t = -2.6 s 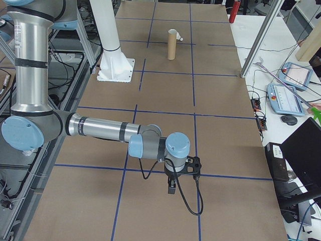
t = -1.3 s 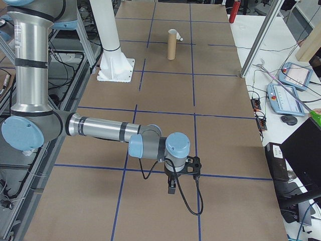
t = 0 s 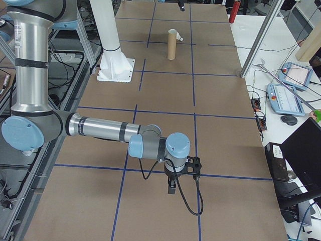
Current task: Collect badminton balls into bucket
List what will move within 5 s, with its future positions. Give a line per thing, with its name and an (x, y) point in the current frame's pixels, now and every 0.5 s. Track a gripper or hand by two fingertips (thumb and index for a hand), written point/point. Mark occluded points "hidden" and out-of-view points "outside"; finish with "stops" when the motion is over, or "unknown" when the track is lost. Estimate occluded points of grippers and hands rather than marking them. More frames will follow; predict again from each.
white shuttlecock: (179, 37) (179, 37) (179, 37) (179, 37) (179, 37) (179, 37) (179, 37) (179, 36) (177, 36) (175, 32) (173, 27)
right gripper: (182, 11)/(184, 10) (179, 20)/(183, 17) (175, 27)/(182, 23) (173, 30)/(181, 26) (173, 32)/(180, 28) (175, 33)/(180, 30) (176, 33)/(180, 31) (177, 33)/(179, 32) (174, 31)/(176, 31) (173, 27)/(174, 27) (172, 23)/(174, 22)
human hand: (312, 113)/(309, 115) (312, 111)/(308, 114) (311, 109)/(307, 112) (310, 107)/(309, 110) (309, 105)/(310, 109) (309, 105)/(310, 108) (309, 104)/(311, 107) (309, 104)/(310, 107) (307, 103)/(307, 105) outside outside

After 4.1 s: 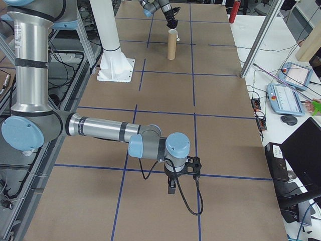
white shuttlecock: (176, 36) (174, 30) (172, 25) (172, 23) (173, 21) (174, 20) (174, 22) (173, 24) (173, 28) (173, 32) (173, 32)
right gripper: (173, 31)/(175, 30) (172, 26)/(174, 25) (172, 21)/(173, 20) (173, 20)/(174, 19) (175, 19)/(176, 18) (177, 19)/(178, 18) (176, 21)/(177, 20) (176, 24)/(177, 22) (176, 26)/(175, 22) (177, 27)/(174, 20) (181, 20)/(179, 16)

